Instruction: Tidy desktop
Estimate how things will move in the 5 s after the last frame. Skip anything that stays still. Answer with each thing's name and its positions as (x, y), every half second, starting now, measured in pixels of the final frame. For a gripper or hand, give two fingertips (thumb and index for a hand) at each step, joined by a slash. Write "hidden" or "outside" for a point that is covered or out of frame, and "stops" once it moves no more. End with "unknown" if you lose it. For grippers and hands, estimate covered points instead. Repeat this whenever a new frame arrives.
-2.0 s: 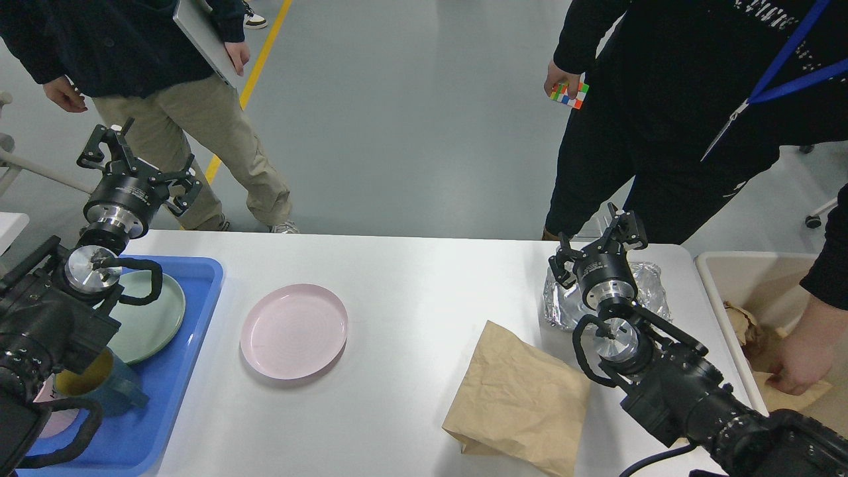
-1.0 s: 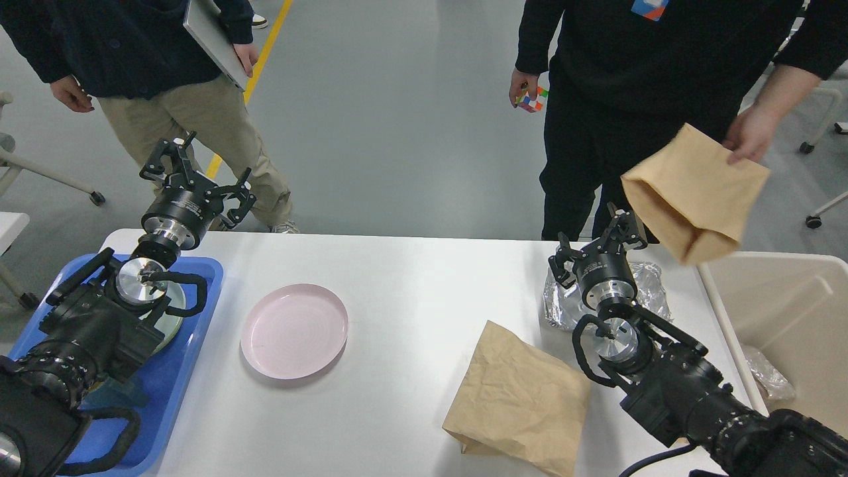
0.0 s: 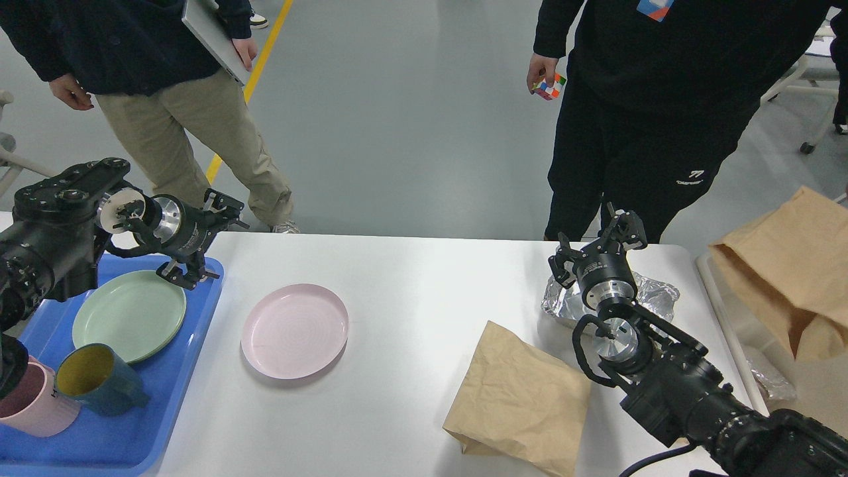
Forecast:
pink plate: (294, 331) (294, 331) (294, 331) (294, 331) (294, 331) (294, 331) (294, 331) (293, 332) (281, 344) (287, 358) (296, 317)
large brown paper bag: (792, 270) (772, 362) (760, 392) stops
left gripper: (248, 224)/(216, 277) (221, 256)/(166, 285) (202, 263)/(133, 271) (224, 264)/(153, 269) (270, 284)/(208, 292) (288, 317)/(232, 327) (281, 336)/(226, 347) (271, 346)/(224, 356) (240, 372)/(223, 376) (238, 370)/(231, 372) (245, 320)/(239, 323)
hand of person in black on the right: outside (742, 270)/(745, 286) (685, 218)/(685, 232) (645, 183)/(643, 198) (631, 175)/(629, 190) (650, 183)/(649, 196) (656, 181)/(655, 195) stops
hand of person in khaki trousers on the left: (89, 98)/(86, 110) (60, 99)/(59, 110) (55, 76)/(53, 85) (55, 63)/(51, 71) (44, 69)/(40, 78) (42, 74)/(38, 83) stops
hand of person in khaki trousers on the right: (242, 54)/(249, 70) (204, 32)/(211, 47) (187, 14)/(193, 28) (186, 5)/(193, 16) (178, 8)/(184, 21) (174, 8)/(181, 22) stops

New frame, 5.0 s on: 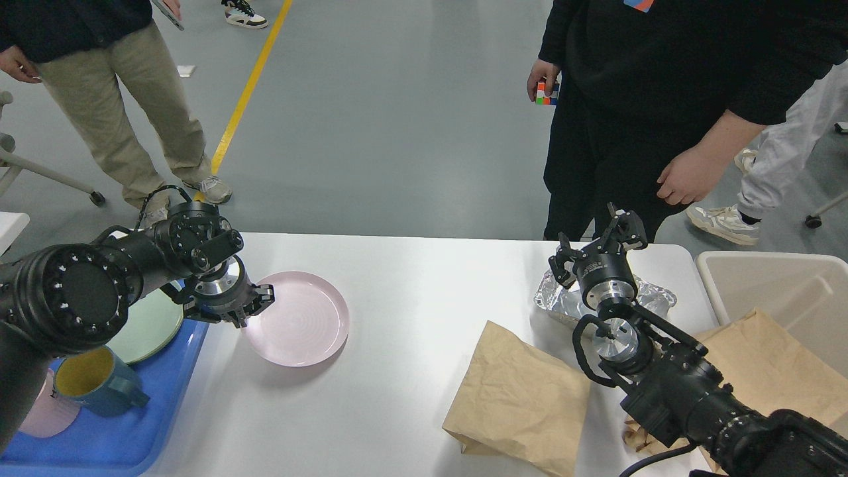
pink plate: (295, 319) (299, 282) (255, 199) (205, 216) (137, 253) (131, 287) (126, 299) (125, 304) (127, 314) stops
left gripper: (245, 323)/(238, 326) (248, 280)/(241, 282) (197, 203)/(191, 207) (148, 228)/(141, 232) (83, 271)/(76, 276) (76, 306)/(70, 311) (72, 317)/(64, 322) (72, 316)/(59, 326) (75, 311)/(53, 327) (91, 296)/(39, 331) (86, 316)/(65, 330)
hand of person in black on the left: (550, 93)/(531, 99) (550, 93)/(533, 99) (558, 93)/(542, 101) (613, 103)/(596, 107) (712, 89)/(695, 86) (719, 101)/(701, 102) (688, 84)/(662, 93) (633, 32)/(614, 43) (580, 9)/(566, 16) (525, 3)/(512, 4) (485, 8)/(478, 6)
hand of person in black on the right: (659, 180)/(657, 195) (659, 180)/(657, 195) (676, 183)/(677, 197) (778, 244)/(787, 256) outside outside (784, 196)/(781, 208) (659, 53)/(653, 68) (590, 8)/(570, 29) (520, 1)/(511, 7) (503, 32)/(498, 50)

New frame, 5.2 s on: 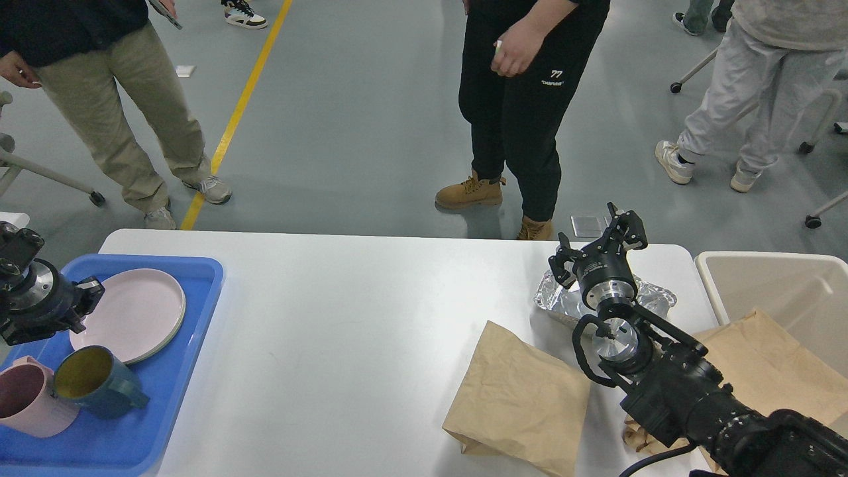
left gripper: (83, 325)/(76, 330) (90, 305)/(58, 327) (97, 298)/(51, 330) (101, 291)/(44, 330) (101, 284)/(41, 323) (141, 214)/(116, 263) (176, 147)/(187, 203) (184, 106)/(226, 155) (190, 94)/(243, 135) (201, 109)/(253, 149) (214, 141)/(260, 182)
hand of person in black on the left: (469, 11)/(465, 7) (456, 23)/(449, 24) (450, 27)/(443, 28) (449, 30)/(442, 31) (445, 29)/(439, 31) (444, 30)/(437, 31) (443, 31)/(436, 32) (445, 31)/(438, 33) stops
hand of person in black on the right: (497, 45)/(493, 68) (552, 70)/(558, 93) (521, 70)/(522, 93) (544, 84)/(551, 106) (530, 81)/(534, 106) (530, 79)/(534, 104) (530, 78)/(534, 102) (531, 79)/(535, 103) (533, 80)/(538, 103) stops

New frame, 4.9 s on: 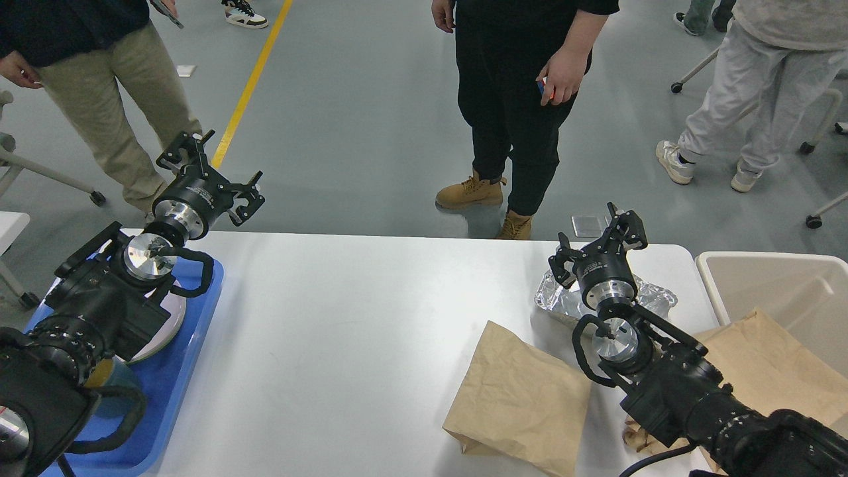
left gripper: (212, 133)/(260, 174) (219, 165)/(262, 205) (237, 174)/(283, 211) (227, 175)/(277, 210) (225, 175)/(276, 209) (218, 171)/(269, 203) stops
right gripper: (560, 235)/(611, 204) (560, 235)/(611, 204) (560, 235)/(611, 204) (560, 235)/(611, 204) (560, 235)/(611, 204) (563, 198)/(615, 165) (573, 164)/(619, 126) (582, 159)/(609, 110) (583, 206)/(549, 173) (567, 240)/(512, 227) (553, 242)/(619, 242)
hand of person in black on the left: (450, 29)/(444, 30) (450, 29)/(444, 30) outside outside outside (449, 29)/(443, 36) outside outside outside (461, 16)/(456, 16) (458, 34)/(452, 41)
hand of person in black on the right: (538, 81)/(543, 105) (539, 82)/(545, 106) (539, 84)/(544, 109) (539, 87)/(543, 113) (533, 80)/(538, 108) (545, 81)/(549, 107) (547, 83)/(551, 108) (554, 85)/(560, 110) (550, 85)/(555, 111) (564, 86)/(568, 102) (541, 78)/(546, 97)

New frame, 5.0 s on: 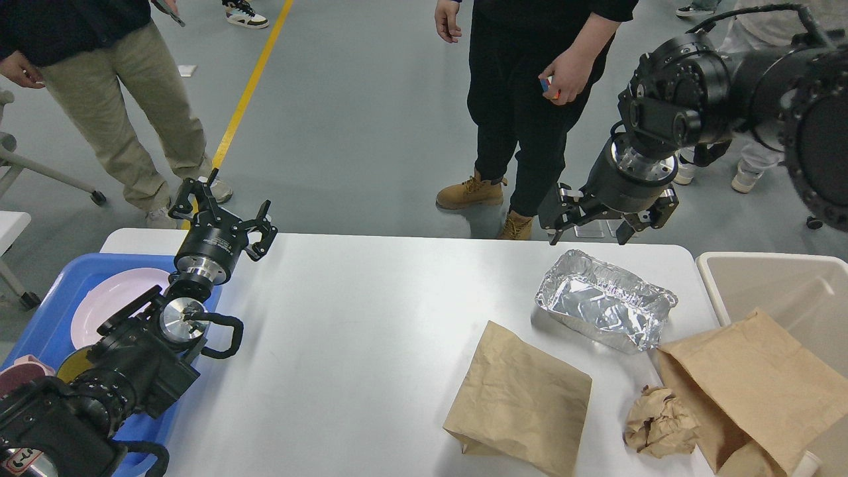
wrinkled brown paper bag: (518, 399) (518, 399) (518, 399) (518, 399) (518, 399) (517, 399) (501, 404) (506, 384) (554, 270) (652, 183) (756, 226)
right gripper: (553, 242)/(620, 242) (544, 309)/(611, 317) (537, 351)/(598, 371) (538, 358)/(598, 378) (539, 364)/(599, 386) (531, 369)/(589, 393) (533, 379)/(557, 390) (537, 349)/(543, 353) (568, 213)/(571, 218) (672, 122)/(676, 127) (767, 164)/(772, 168)
hand of person in black on the left: (458, 34)/(452, 41) (489, 9)/(482, 30) (485, 3)/(482, 13) outside outside outside outside outside outside outside outside
hand of person in black on the right: (541, 78)/(546, 97) (491, 14)/(493, 27) (496, 1)/(490, 7) outside outside outside outside outside outside outside outside

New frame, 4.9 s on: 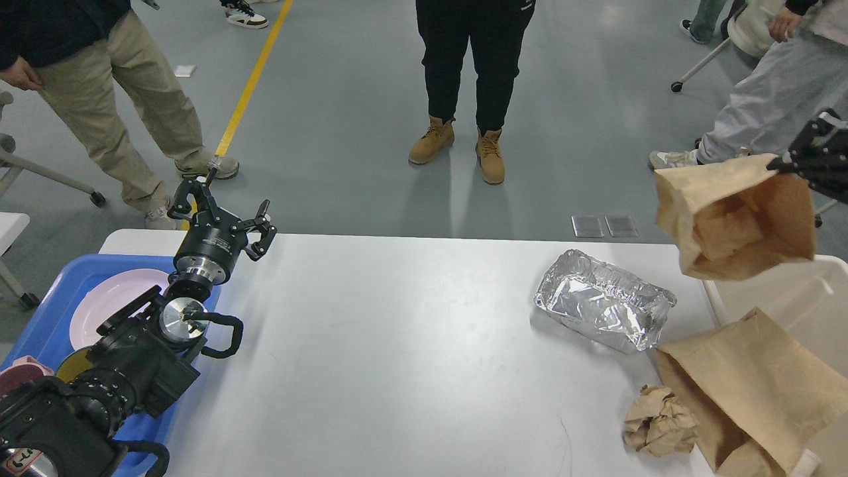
wrinkled brown paper bag: (737, 217) (831, 257) hidden hidden hidden hidden hidden hidden hidden hidden hidden
aluminum foil tray: (604, 301) (604, 301) (604, 301) (604, 301) (604, 301) (604, 301) (604, 301) (600, 298) (600, 261) (617, 196) (708, 147)
right gripper: (767, 164)/(772, 168) outside outside (745, 225)/(725, 205) (624, 196)/(667, 218) (624, 254)/(678, 279) (629, 298)/(643, 308) (633, 312)/(637, 321) (649, 275)/(650, 288) (676, 210)/(672, 232) (769, 173)/(763, 191)
hand of person in black on the right: outside outside outside outside outside (555, 8)/(558, 19) (460, 10)/(460, 21) outside outside (136, 1)/(147, 11) (78, 1)/(78, 8)
hand of person in khaki trousers on the left: (38, 81)/(36, 90) (87, 53)/(86, 62) (154, 26)/(150, 35) (231, 18)/(225, 28) (300, 5)/(294, 11) outside outside outside outside outside outside

